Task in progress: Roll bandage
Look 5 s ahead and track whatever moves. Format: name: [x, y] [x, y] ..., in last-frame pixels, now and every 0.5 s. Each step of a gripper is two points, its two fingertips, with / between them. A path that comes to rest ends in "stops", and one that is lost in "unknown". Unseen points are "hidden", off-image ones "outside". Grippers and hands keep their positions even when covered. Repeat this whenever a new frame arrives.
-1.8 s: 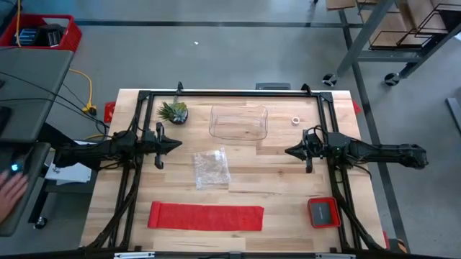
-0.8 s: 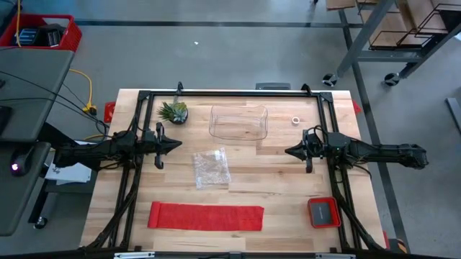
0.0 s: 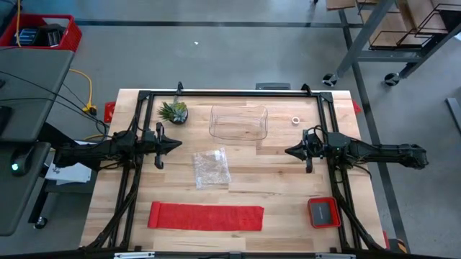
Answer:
robot's left gripper: [182, 143]/[182, 143] [182, 143]/[182, 143] [182, 143]/[182, 143] [182, 143]/[182, 143] [182, 143]/[182, 143] [147, 111]/[147, 111] [198, 148]/[198, 148] [179, 188]/[179, 188] [145, 215]/[151, 216] [149, 217]/[160, 219] [145, 212]/[157, 213]
robot's right gripper: [285, 151]/[285, 151] [285, 151]/[285, 151] [285, 151]/[285, 151] [285, 151]/[285, 151] [285, 151]/[285, 151] [285, 151]/[285, 151] [285, 151]/[285, 151] [287, 137]/[287, 137] [284, 143]/[284, 143] stops

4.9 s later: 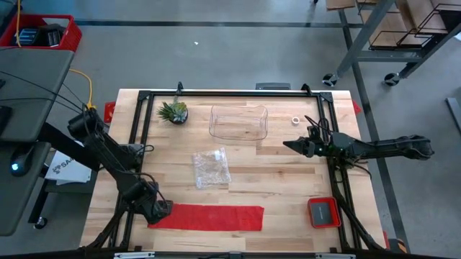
red bandage: [206, 217] [206, 217] [206, 217] [208, 217] [209, 217] [210, 217] [213, 210] [217, 197] [218, 190] stops
robot's left gripper: [146, 212]/[157, 214] [149, 218]/[160, 220] [150, 218]/[158, 219] [156, 218]/[157, 219] [158, 217]/[159, 217] [157, 214]/[158, 214] [162, 207]/[163, 207] [163, 190]/[164, 190] stops
robot's right gripper: [282, 143]/[282, 143] [282, 141]/[282, 141] [282, 144]/[282, 144] [284, 175]/[284, 175] [273, 199]/[273, 199] [257, 219]/[257, 219] [258, 215]/[258, 215] [266, 193]/[266, 193] [268, 185]/[268, 185] [231, 173]/[231, 173] [229, 159]/[234, 158]

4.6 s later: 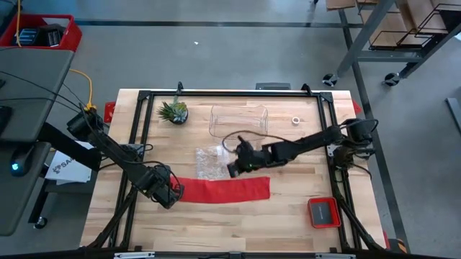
clear plastic bag: [214, 163] [214, 163] [214, 163] [215, 158] [229, 151] [251, 143] [274, 135] [282, 132] stops
robot's left gripper: [166, 191]/[167, 191] [166, 191]/[167, 191] [166, 191]/[167, 191] [166, 191]/[167, 191] [166, 191]/[167, 191] [166, 191]/[167, 191] [166, 191]/[167, 191] [161, 188]/[163, 188] [158, 185]/[165, 186] [148, 177]/[156, 178] [160, 183]/[160, 183]
robot's right gripper: [232, 166]/[232, 166] [228, 162]/[233, 160] [221, 163]/[228, 162] [221, 161]/[221, 161] [258, 136]/[258, 136] [295, 117]/[295, 117] [283, 119]/[286, 118] [285, 121]/[292, 120] [282, 134]/[288, 132] [281, 149]/[287, 146] [281, 156]/[287, 153]

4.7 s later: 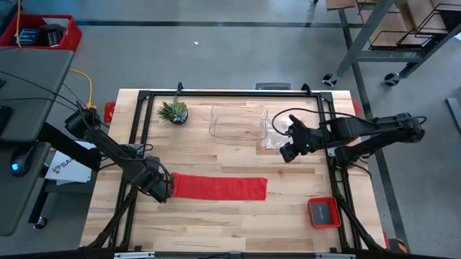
red bandage: [218, 188] [218, 188] [218, 188] [218, 188] [218, 188] [218, 188] [219, 188] [223, 188] [227, 189] [232, 190] [233, 192]
robot's left gripper: [152, 179]/[156, 180] [160, 181]/[160, 181] [162, 181]/[162, 181] [162, 181]/[162, 181] [162, 181]/[162, 181] [163, 181]/[163, 181] [163, 182]/[163, 182] [169, 184]/[169, 184] [186, 184]/[186, 184] [190, 183]/[190, 183] [190, 181]/[190, 181]
robot's right gripper: [281, 152]/[287, 148] [279, 166]/[282, 164] [263, 198]/[263, 198] [259, 193]/[259, 193] [264, 186]/[264, 186] [264, 188]/[264, 188] [271, 188]/[271, 188] [270, 188]/[270, 188] [270, 188]/[270, 188] [277, 196]/[277, 196] [279, 200]/[279, 200]

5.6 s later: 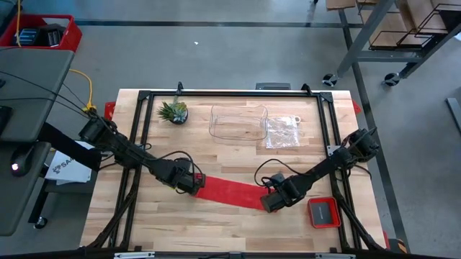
red bandage: [235, 192] [238, 193] [241, 194] [243, 195] [243, 195] [243, 195] [246, 195] [248, 196] [245, 196] [246, 196] [252, 196]
robot's left gripper: [192, 181]/[192, 181] [199, 182]/[199, 182] [218, 179]/[218, 179] [207, 181]/[207, 181] [205, 187]/[205, 187] [208, 187]/[208, 187] [215, 187]/[215, 187] [233, 182]/[233, 182] [207, 183]/[207, 183] [206, 192]/[206, 192] [224, 191]/[224, 191]
robot's right gripper: [279, 200]/[279, 200] [279, 199]/[279, 199] [280, 199]/[280, 199] [282, 197]/[282, 197] [271, 200]/[271, 200] [269, 199]/[269, 199] [268, 200]/[268, 200] [268, 198]/[268, 198] [266, 202]/[266, 202] [265, 199]/[265, 199] [268, 198]/[268, 198]

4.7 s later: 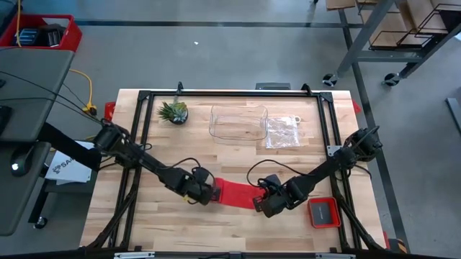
red bandage: [246, 196] [256, 197] [262, 197] stops
robot's left gripper: [211, 193]/[211, 193] [232, 189]/[232, 189] [234, 185]/[234, 185] [233, 187]/[233, 187] [230, 188]/[230, 188] [230, 188]/[230, 188] [237, 191]/[237, 191] [247, 198]/[247, 198] [263, 193]/[263, 193] [235, 189]/[235, 189] [249, 191]/[249, 191]
robot's right gripper: [265, 199]/[265, 199] [270, 200]/[270, 200] [279, 204]/[279, 204] [283, 203]/[283, 203] [284, 199]/[284, 199] [294, 202]/[294, 202] [294, 199]/[294, 199] [284, 206]/[284, 206] [295, 193]/[295, 193] stops

